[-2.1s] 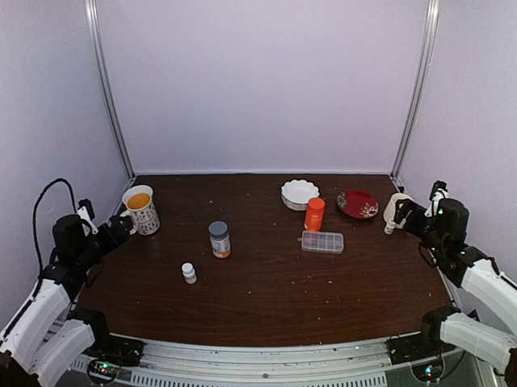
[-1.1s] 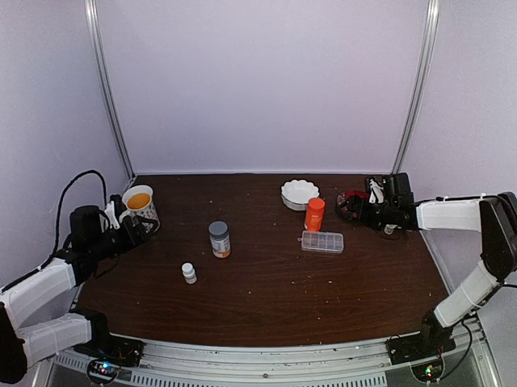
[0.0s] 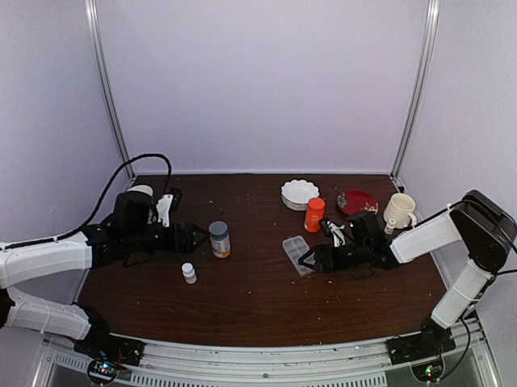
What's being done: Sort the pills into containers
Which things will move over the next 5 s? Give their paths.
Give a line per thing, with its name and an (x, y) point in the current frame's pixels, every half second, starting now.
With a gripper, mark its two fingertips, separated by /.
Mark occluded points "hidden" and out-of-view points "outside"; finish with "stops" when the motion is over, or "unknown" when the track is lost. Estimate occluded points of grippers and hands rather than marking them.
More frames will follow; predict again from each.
clear plastic pill organizer: (300, 256) (297, 260) (296, 262) (292, 263) (290, 264) (286, 264) (287, 271) (286, 271) (286, 271) (287, 274) (292, 271)
robot's left gripper: (188, 233)/(209, 235) (233, 236)/(256, 243) (254, 245)/(277, 247) (261, 259)/(279, 261) (265, 261)/(281, 262) (260, 261)/(276, 265) (258, 262)/(273, 264) (265, 267)/(278, 267) (276, 269)/(278, 269) (277, 271)/(279, 271) (282, 266)/(283, 266)
robot's right gripper: (299, 262)/(317, 262) (303, 258)/(321, 259) (291, 259)/(308, 262) (299, 262)/(314, 266) (296, 253)/(305, 255) (292, 259)/(302, 260) (291, 267)/(301, 268) (291, 266)/(301, 268) (291, 269)/(299, 271) (297, 270)/(308, 273) (295, 270)/(306, 277)

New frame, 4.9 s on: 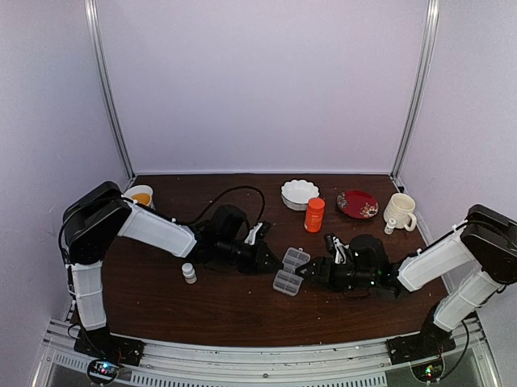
clear plastic pill organizer: (292, 272) (295, 268) (294, 265) (292, 260) (290, 254) (291, 250) (292, 247) (293, 245) (295, 246) (296, 247) (298, 248)
robot's left gripper: (281, 268)/(282, 267) (283, 265)/(284, 265) (279, 265)/(283, 263) (279, 255)/(284, 248) (284, 250)/(285, 248) (286, 246)/(287, 243) (287, 245)/(287, 243) (287, 242)/(289, 241) (285, 244)/(288, 244) (289, 245)/(292, 244) (291, 245)/(294, 243)
robot's right gripper: (296, 272)/(308, 278) (294, 269)/(300, 276) (297, 269)/(300, 271) (297, 259)/(299, 261) (291, 257)/(295, 259) (296, 250)/(299, 252) (301, 249)/(302, 250) (303, 248)/(305, 249) (302, 250)/(309, 251) (309, 243)/(320, 246) (310, 246)/(315, 247)

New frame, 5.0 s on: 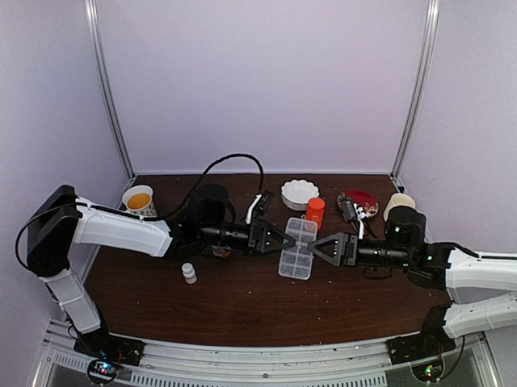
clear plastic pill organizer: (298, 248) (298, 249) (296, 249) (296, 248) (297, 247) (299, 243) (299, 242) (298, 242) (297, 244) (298, 253) (299, 264)
robot's left gripper: (291, 245)/(294, 243) (291, 246)/(294, 244) (290, 246)/(292, 244) (289, 244)/(292, 242) (290, 244)/(293, 242) (293, 240)/(295, 238) (292, 238)/(293, 236) (291, 239)/(293, 237) (290, 240)/(293, 238) (271, 247)/(287, 244) (271, 263)/(288, 265)
robot's right gripper: (309, 246)/(315, 248) (314, 249)/(317, 250) (318, 252)/(320, 252) (317, 255)/(324, 257) (312, 255)/(320, 256) (313, 249)/(315, 250) (317, 248)/(317, 248) (316, 249)/(317, 249) (315, 251)/(315, 251) (313, 257)/(314, 257) (307, 266)/(308, 266)

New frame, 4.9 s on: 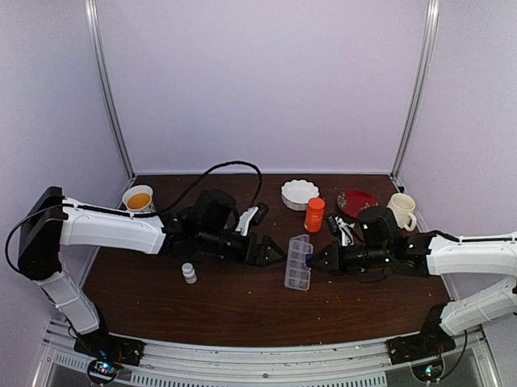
clear plastic pill organizer: (299, 263) (297, 272) (297, 276) (297, 277) (297, 277) (296, 277) (290, 278) (287, 279) (284, 276) (281, 273) (278, 272)
robot's left gripper: (268, 258)/(286, 259) (279, 276)/(298, 282) (276, 278)/(296, 283) (274, 278)/(293, 283) (282, 268)/(300, 271) (279, 269)/(296, 273) (275, 267)/(295, 271) (267, 274)/(288, 280) (265, 275)/(283, 280) (255, 264)/(266, 267) (250, 266)/(259, 269)
robot's right gripper: (308, 264)/(308, 264) (299, 270)/(302, 270) (286, 264)/(293, 267) (301, 249)/(304, 250) (308, 268)/(308, 268) (298, 270)/(309, 272) (289, 275)/(301, 277) (286, 275)/(296, 277) stops

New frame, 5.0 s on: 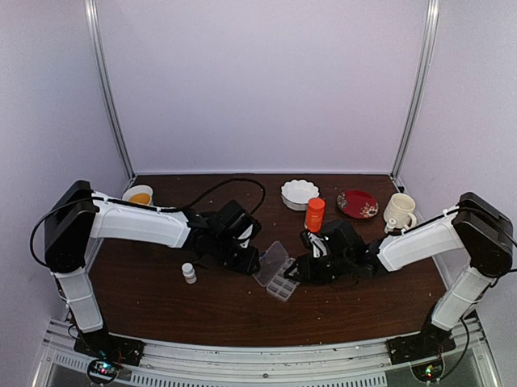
robot's left gripper: (249, 266)/(258, 269) (242, 269)/(250, 272) (250, 276)/(255, 278) (256, 280)/(261, 282) (263, 269)/(270, 272) (279, 264)/(279, 264) (274, 274)/(274, 274) (273, 275)/(273, 275) (249, 237)/(257, 240) (202, 211)/(225, 217) (170, 209)/(200, 212)
robot's right gripper: (286, 274)/(296, 276) (288, 274)/(297, 275) (292, 274)/(302, 275) (298, 266)/(308, 266) (298, 265)/(307, 266) (298, 268)/(298, 268) (298, 275)/(298, 275) (304, 270)/(306, 270) (348, 228)/(367, 231) (385, 209)/(412, 220) (389, 210)/(409, 217)

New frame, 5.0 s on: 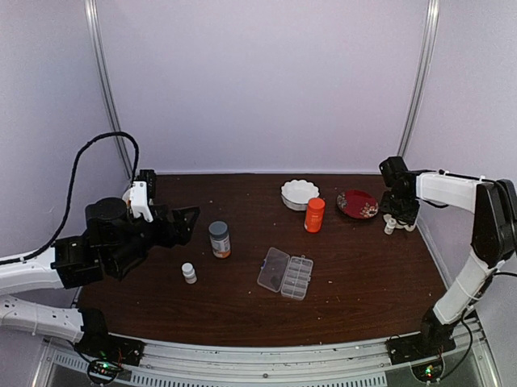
small white pill bottle: (389, 227) (389, 227) (389, 227) (388, 227) (386, 228) (344, 236) (297, 244) (267, 246) (261, 247) (258, 249) (257, 249)
robot's left gripper: (168, 206)/(198, 209) (166, 203)/(195, 205) (166, 203)/(195, 206) (166, 203)/(195, 206) (174, 208)/(204, 213) (202, 220)/(229, 232) (234, 234)/(249, 266) (240, 233)/(251, 266) (246, 237)/(255, 261) (251, 240)/(258, 260) (251, 241)/(258, 260)
robot's right gripper: (389, 211)/(408, 218) (386, 217)/(402, 223) (388, 217)/(399, 221) (389, 219)/(396, 222) (386, 221)/(393, 223) (338, 232)/(346, 232) (293, 239)/(299, 236) (266, 239)/(272, 235) (259, 242)/(264, 238) stops

